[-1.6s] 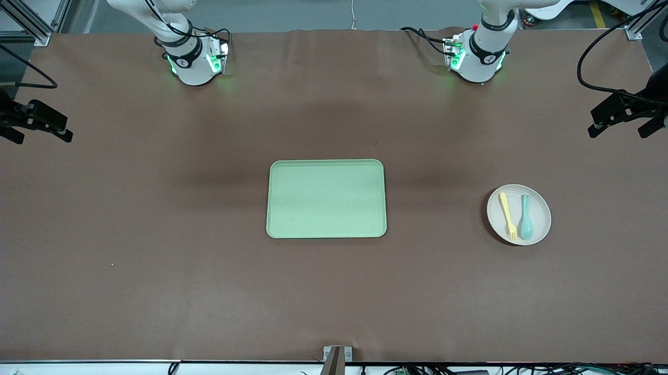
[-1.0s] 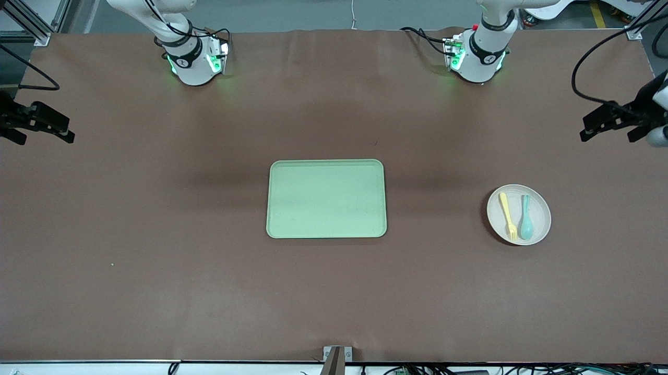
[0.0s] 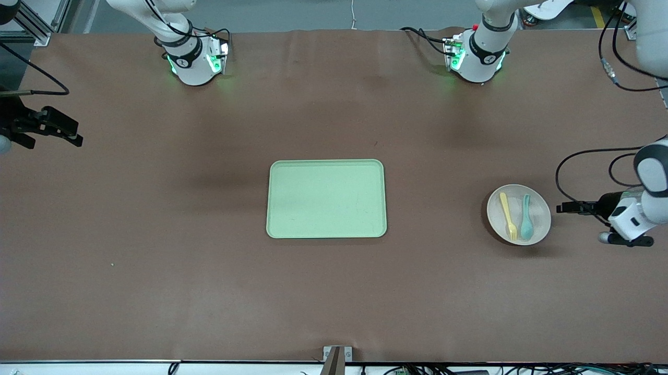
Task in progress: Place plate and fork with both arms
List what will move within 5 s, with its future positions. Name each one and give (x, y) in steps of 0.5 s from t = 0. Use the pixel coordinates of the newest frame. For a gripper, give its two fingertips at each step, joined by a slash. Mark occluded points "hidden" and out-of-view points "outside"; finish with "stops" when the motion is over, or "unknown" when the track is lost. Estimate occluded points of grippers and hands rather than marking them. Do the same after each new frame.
round beige plate: (519, 215) (519, 215) (519, 215) (517, 217) (515, 223) (481, 221) (434, 215) (397, 212) (367, 212) (349, 210) (347, 205)
yellow fork: (508, 216) (508, 216) (508, 216) (509, 220) (507, 225) (474, 223) (428, 217) (390, 215) (360, 215) (342, 213) (341, 208)
teal spoon: (526, 218) (526, 218) (526, 218) (525, 220) (524, 226) (491, 224) (444, 218) (408, 215) (379, 214) (360, 212) (358, 207)
robot's left gripper: (559, 210)/(584, 212) (546, 218)/(560, 219) (546, 219)/(553, 220) (545, 221)/(547, 221) (544, 225)/(545, 225) (534, 233)/(536, 234) (475, 225)/(476, 226) (418, 210)/(420, 211) (390, 213)/(392, 214) (378, 211)/(379, 211) (377, 206)/(378, 206)
robot's right gripper: (36, 145)/(79, 142) (36, 145)/(79, 143) (36, 145)/(80, 143) (36, 145)/(80, 143) (36, 145)/(80, 143) (39, 147)/(83, 145) (68, 154)/(110, 150) (99, 159)/(139, 154) (169, 172)/(207, 168) (208, 179)/(244, 175) (237, 186)/(271, 181)

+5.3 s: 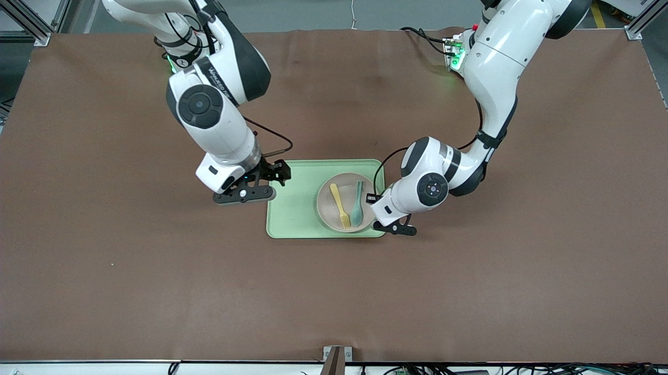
robot's left gripper: (376, 204)/(377, 204) (375, 202)/(376, 202) (371, 202)/(381, 204) (393, 215)/(417, 217) (473, 215)/(505, 213) (536, 177)/(576, 171) (550, 143)/(592, 139) (573, 131)/(617, 128) (571, 134)/(617, 135) stops
robot's right gripper: (249, 187)/(283, 183) (270, 193)/(302, 188) (290, 195)/(320, 188) (305, 202)/(333, 193) (318, 199)/(337, 191) (324, 199)/(340, 193) (326, 199)/(340, 194) (329, 197)/(339, 193) stops

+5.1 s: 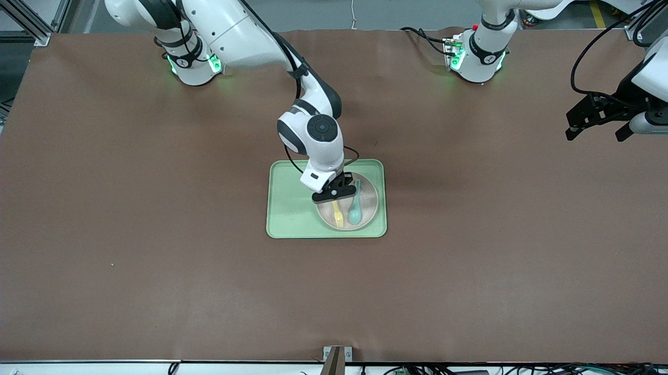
yellow fork: (336, 205) (329, 205) (289, 221) (290, 216) (294, 212) stops
robot's right gripper: (329, 194)/(335, 193) (325, 190)/(332, 190) (287, 205)/(293, 207) (289, 201)/(295, 203) (294, 197)/(300, 198) (291, 194)/(303, 196) (281, 194)/(303, 197) (222, 191)/(247, 195) (140, 176)/(170, 175) (69, 147)/(108, 143) (54, 140)/(96, 137)

